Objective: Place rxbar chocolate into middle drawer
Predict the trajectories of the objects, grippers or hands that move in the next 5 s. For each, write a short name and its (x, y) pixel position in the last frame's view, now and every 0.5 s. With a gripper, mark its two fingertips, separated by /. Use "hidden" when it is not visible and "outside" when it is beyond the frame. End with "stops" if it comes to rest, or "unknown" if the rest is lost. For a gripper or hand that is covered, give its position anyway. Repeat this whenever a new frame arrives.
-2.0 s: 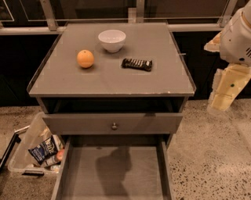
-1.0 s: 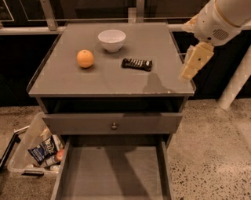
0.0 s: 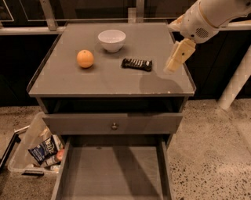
robot gripper: (168, 71)/(168, 27) (153, 67)/(157, 25) (144, 64)/(149, 26) (143, 64)/(149, 30) (141, 64)/(148, 35) (139, 68)/(147, 39) (137, 71)/(144, 45) (136, 74)/(143, 47) (134, 73)/(140, 52) (134, 69)/(137, 57) (135, 67)/(135, 59)

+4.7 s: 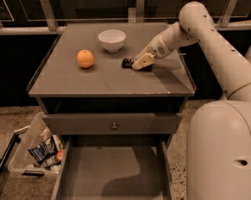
black rxbar chocolate bar: (137, 64) (136, 64) (140, 63) (145, 62) (150, 59) (159, 68) (165, 82) (161, 104) (154, 125) (151, 129) (143, 139)
robot gripper: (135, 68)/(136, 59) (134, 67)/(135, 59) (138, 66)/(139, 58) (143, 65)/(144, 56) (147, 62)/(150, 52) (155, 71)/(159, 59) (162, 87)/(166, 74) (158, 109)/(162, 95) (152, 131)/(156, 118) (149, 134)/(153, 121) (141, 145)/(146, 133)

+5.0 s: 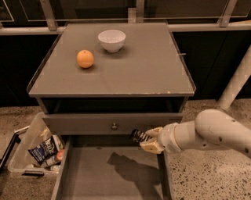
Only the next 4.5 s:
black rxbar chocolate bar: (143, 139) (141, 148) (139, 150) (139, 152) (137, 153) (135, 156) (132, 160) (131, 161) stops
robot gripper: (141, 145)/(146, 133) (138, 153)/(144, 142) (137, 156)/(143, 145) (136, 157)/(143, 146) (135, 159)/(141, 148) (132, 162)/(138, 151) (129, 166)/(136, 155) (129, 167)/(135, 157) stops

